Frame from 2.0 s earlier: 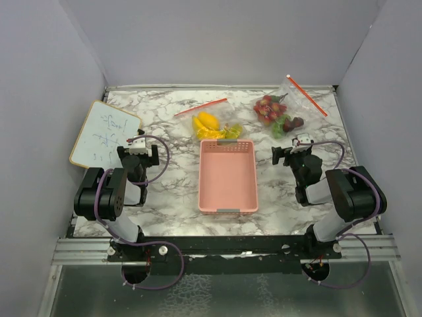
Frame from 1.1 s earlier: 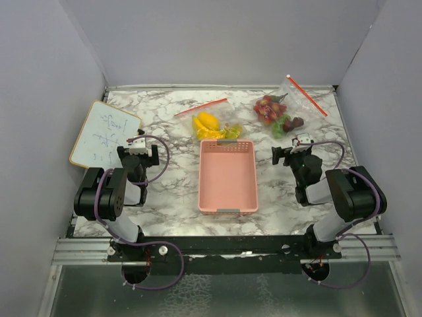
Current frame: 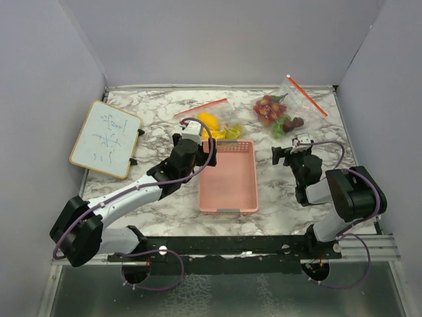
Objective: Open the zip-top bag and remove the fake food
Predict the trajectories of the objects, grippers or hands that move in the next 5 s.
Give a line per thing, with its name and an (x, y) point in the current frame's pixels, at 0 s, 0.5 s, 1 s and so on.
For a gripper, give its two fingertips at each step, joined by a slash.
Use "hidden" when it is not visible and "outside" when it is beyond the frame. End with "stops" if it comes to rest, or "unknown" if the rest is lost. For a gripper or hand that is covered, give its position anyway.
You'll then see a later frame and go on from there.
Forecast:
pink plastic basket: (228, 176) (228, 176) (228, 176) (228, 176) (225, 176) (217, 176) (196, 165) (181, 157) (181, 157) (180, 156) (175, 155)
zip-top bag of yellow fake fruit: (210, 123) (210, 123) (210, 123) (210, 123) (210, 123) (210, 122) (211, 119) (214, 114) stops
robot's left gripper: (192, 146)/(215, 149) (192, 165)/(200, 166) (190, 165)/(204, 167) (191, 169)/(207, 172) (199, 171)/(201, 171) (191, 166)/(192, 166) (166, 160)/(167, 160) (153, 156)/(157, 155) (158, 145)/(180, 141) (206, 158)/(226, 160) (200, 162)/(204, 163)
robot's right gripper: (273, 147)/(294, 142) (272, 137)/(293, 131) (264, 146)/(282, 141) (262, 148)/(279, 146) (263, 146)/(280, 143) (264, 143)/(280, 139) (264, 141)/(281, 136) (264, 140)/(280, 138) (259, 147)/(270, 148) (264, 142)/(278, 143) (266, 144)/(280, 145)

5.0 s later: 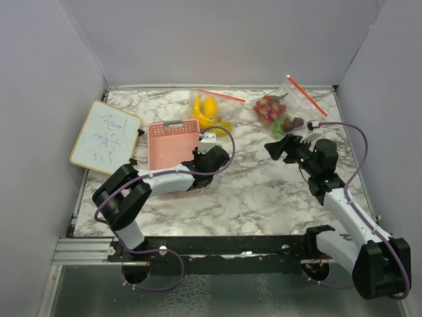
pink plastic basket: (175, 155) (158, 150) stops
zip-top bag of yellow fake fruit: (214, 114) (214, 114) (214, 114) (214, 114) (215, 117) (219, 123) (220, 123) (220, 124) stops
robot's left gripper: (200, 163)/(205, 163) (182, 157)/(186, 157) (175, 155)/(197, 155) (172, 150)/(195, 149) (170, 153)/(193, 152) (174, 153)/(196, 153) (175, 155)/(197, 155) (175, 158)/(197, 158) (175, 159)/(197, 160) stops
robot's right gripper: (266, 144)/(280, 145) (266, 145)/(280, 146) (255, 150)/(268, 151) (217, 113)/(232, 112) (220, 128)/(221, 128) (221, 150)/(224, 149) (231, 113)/(245, 112) (235, 126)/(251, 124) (238, 126)/(256, 124) (242, 127)/(252, 126) (248, 138)/(248, 138)

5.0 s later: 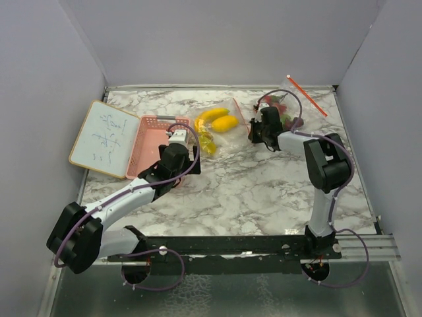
zip-top bag of yellow fake fruit: (220, 126) (227, 129) (238, 145) (239, 150) (240, 152) (239, 151) (244, 146) (249, 145) (253, 137) (246, 167) (244, 168)
robot's left gripper: (178, 160)/(199, 161) (194, 158)/(215, 162) (216, 165)/(219, 166) (224, 167)/(224, 167) (225, 169)/(225, 169) (224, 170)/(224, 170) (219, 164)/(232, 168) (210, 135)/(232, 141) (201, 128)/(222, 132) (201, 127)/(218, 136) (220, 130)/(224, 147)
robot's right gripper: (248, 137)/(248, 137) (254, 136)/(254, 136) (256, 160)/(257, 160) (256, 170)/(258, 170) (254, 167)/(269, 170) (252, 159)/(263, 160) (263, 145)/(263, 145) (262, 135)/(262, 135) (248, 119)/(248, 119) (247, 148)/(247, 147) (247, 153)/(247, 153)

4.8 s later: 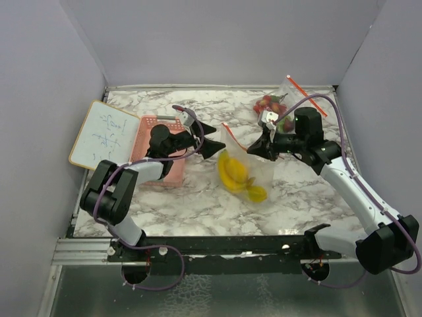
robot's left gripper: (216, 129)/(225, 144) (225, 131)/(225, 147) (226, 140)/(226, 141) (227, 146)/(227, 146) (229, 155)/(229, 155) (230, 156)/(230, 156) (230, 157)/(230, 157) (230, 157)/(230, 157) (231, 156)/(231, 156) (230, 153)/(230, 153) (229, 153)/(229, 153)
robot's right gripper: (247, 151)/(247, 150) (246, 155)/(246, 154) (247, 156)/(247, 156) (245, 153)/(252, 138) (236, 140)/(239, 132) (225, 149)/(226, 141) (222, 145)/(222, 144) (222, 145)/(222, 144) (221, 146)/(222, 145) (223, 148)/(224, 145) (223, 147)/(224, 143)

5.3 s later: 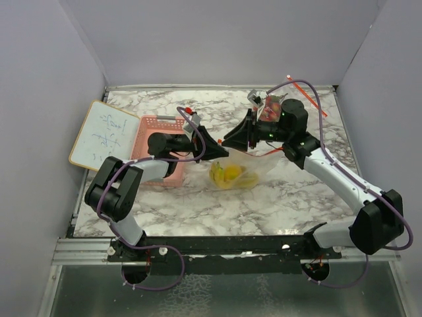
zip-top bag of yellow fake fruit: (241, 168) (241, 168) (242, 166) (237, 160) (229, 153) (230, 152) (236, 159) (241, 163) stops
robot's left gripper: (229, 153)/(229, 153) (229, 153)/(229, 153) (229, 152)/(229, 152) (222, 137)/(222, 137) (209, 116)/(209, 116) (216, 120)/(216, 120) (225, 136)/(225, 136) stops
robot's right gripper: (222, 144)/(223, 139) (221, 143)/(222, 140) (221, 141)/(221, 141) (229, 141)/(230, 140) (252, 153)/(252, 153) (255, 163)/(259, 159) (252, 149)/(260, 144) (251, 142)/(259, 138) (252, 144)/(259, 140) (251, 148)/(259, 144) (252, 142)/(260, 138)

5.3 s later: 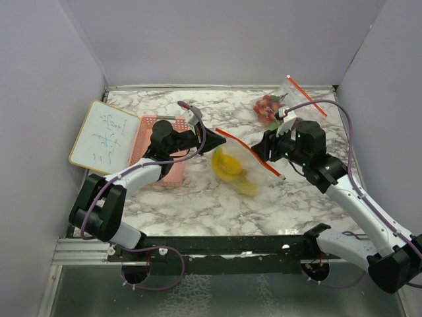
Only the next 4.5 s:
zip-top bag of yellow fake fruit: (242, 164) (240, 165) (238, 166) (237, 173) (237, 177) (242, 176) (240, 172) stops
robot's left gripper: (226, 139)/(226, 139) (226, 139)/(226, 140) (227, 134)/(232, 143) (233, 154)/(233, 155) (230, 163)/(230, 163) (239, 157)/(241, 159) (257, 128)/(266, 138) (237, 148)/(246, 156) (239, 157)/(240, 157) (242, 157)/(242, 157)
robot's right gripper: (252, 148)/(260, 143) (250, 155)/(257, 150) (248, 162)/(254, 157) (241, 168)/(247, 164) (239, 172)/(244, 168) (239, 172)/(239, 171) (247, 152)/(247, 152) (254, 153)/(262, 151) (253, 150)/(261, 150) (252, 155)/(257, 155)

